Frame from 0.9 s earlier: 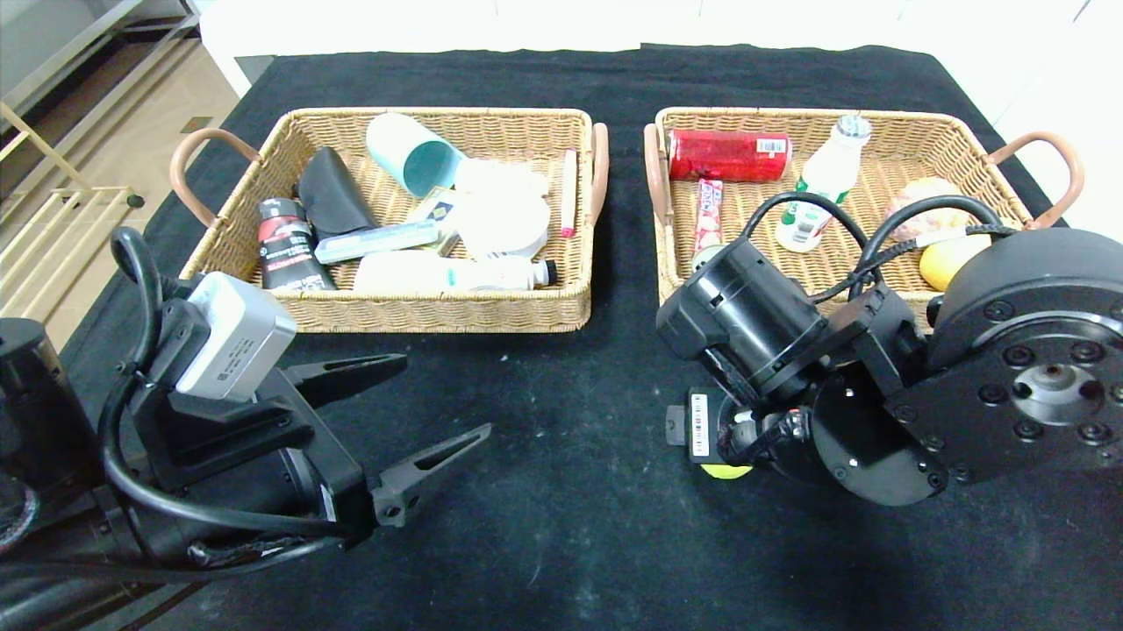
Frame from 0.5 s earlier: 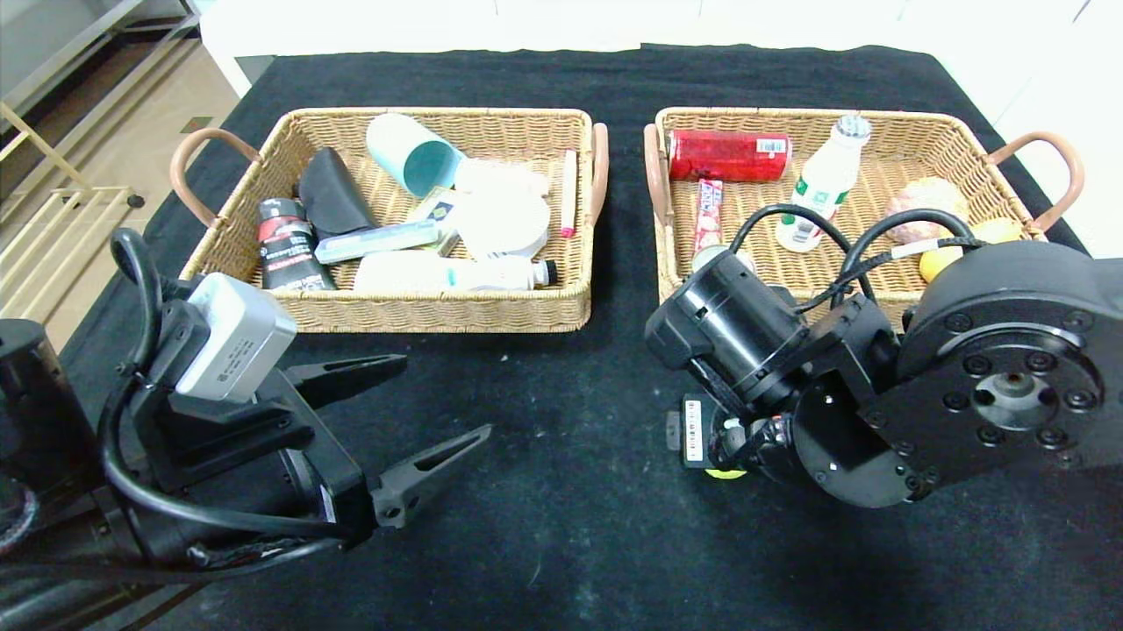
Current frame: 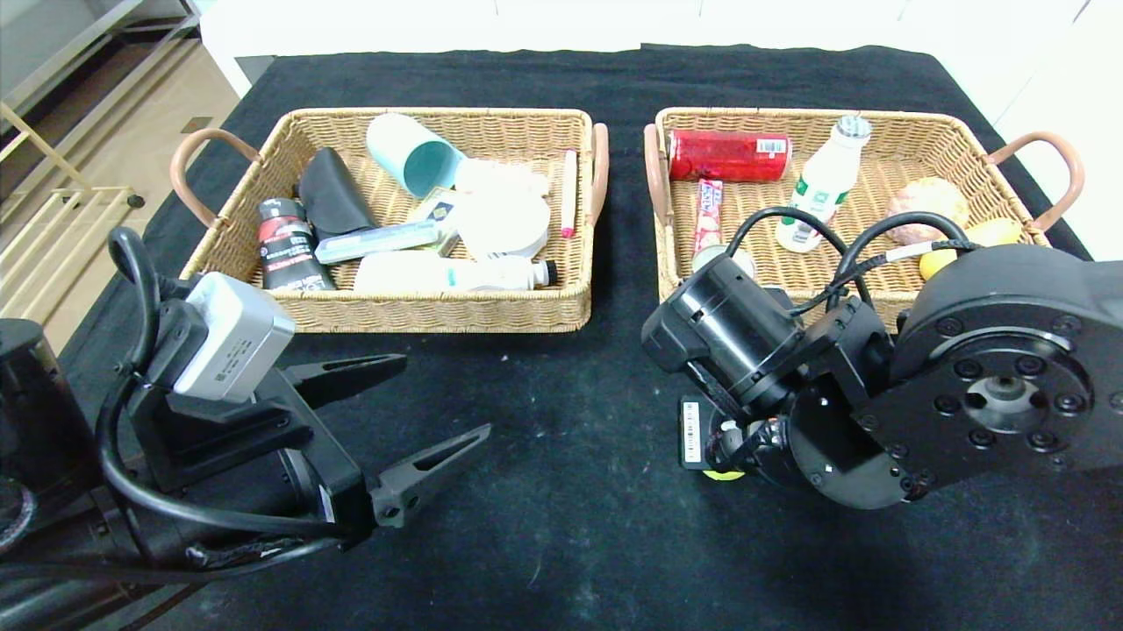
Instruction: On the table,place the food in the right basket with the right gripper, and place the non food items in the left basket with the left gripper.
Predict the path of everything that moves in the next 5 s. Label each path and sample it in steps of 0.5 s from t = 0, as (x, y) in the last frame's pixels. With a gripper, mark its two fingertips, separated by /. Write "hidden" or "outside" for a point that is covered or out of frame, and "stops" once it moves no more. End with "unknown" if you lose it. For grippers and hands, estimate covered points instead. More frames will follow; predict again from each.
round yellow fruit: (723, 450) (723, 452) (746, 405) (768, 357) (788, 298) (784, 233) (764, 199) (749, 186) (753, 210) (759, 234) (762, 238)
robot's left gripper: (405, 364)/(482, 435) (405, 366)/(482, 438) (405, 366)/(482, 438) (403, 363)/(481, 436) (400, 362)/(478, 437) (400, 363)/(477, 441) (400, 363)/(476, 441) (401, 364)/(477, 442) (401, 363)/(477, 442) (400, 361)/(477, 440) (374, 338)/(456, 408)
robot's right gripper: (691, 432)/(762, 435) (688, 437)/(758, 439) (698, 422)/(771, 417) (732, 368)/(804, 349) (753, 308)/(819, 278) (743, 231)/(807, 207) (716, 198)/(776, 182) (705, 188)/(764, 177) (694, 203)/(766, 190) (691, 205)/(774, 190) (723, 252)/(815, 230)

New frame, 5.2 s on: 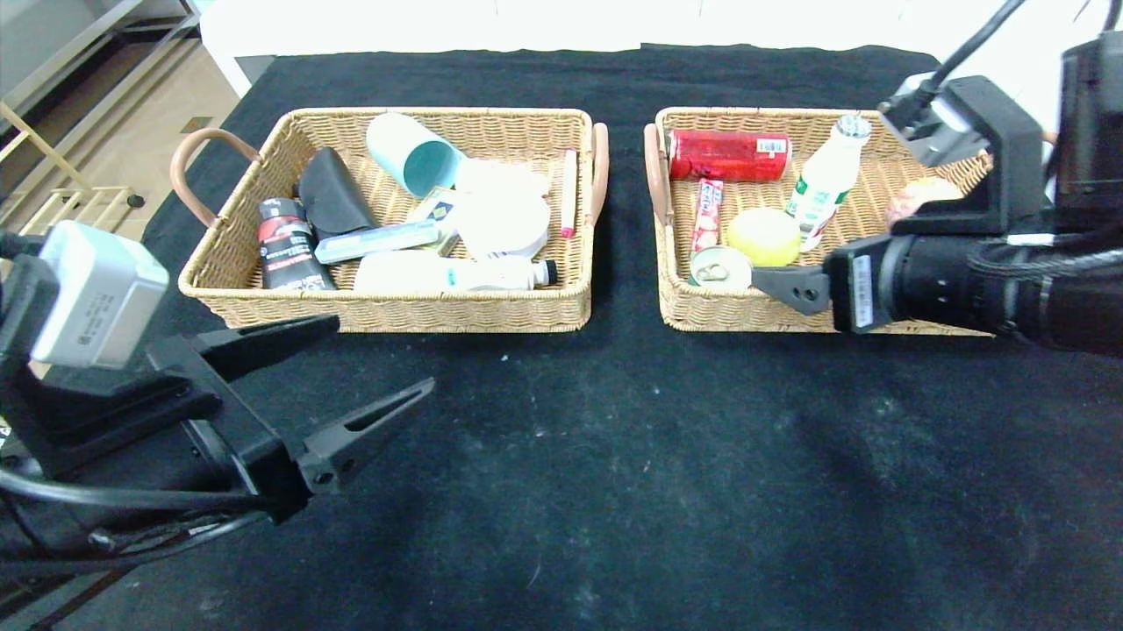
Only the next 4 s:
robot's left gripper: (327, 321)/(415, 385) (125, 344)/(233, 410) outside outside outside outside outside outside outside
robot's right gripper: (775, 279)/(868, 250) (1002, 375)/(1088, 323) outside outside outside outside outside outside outside

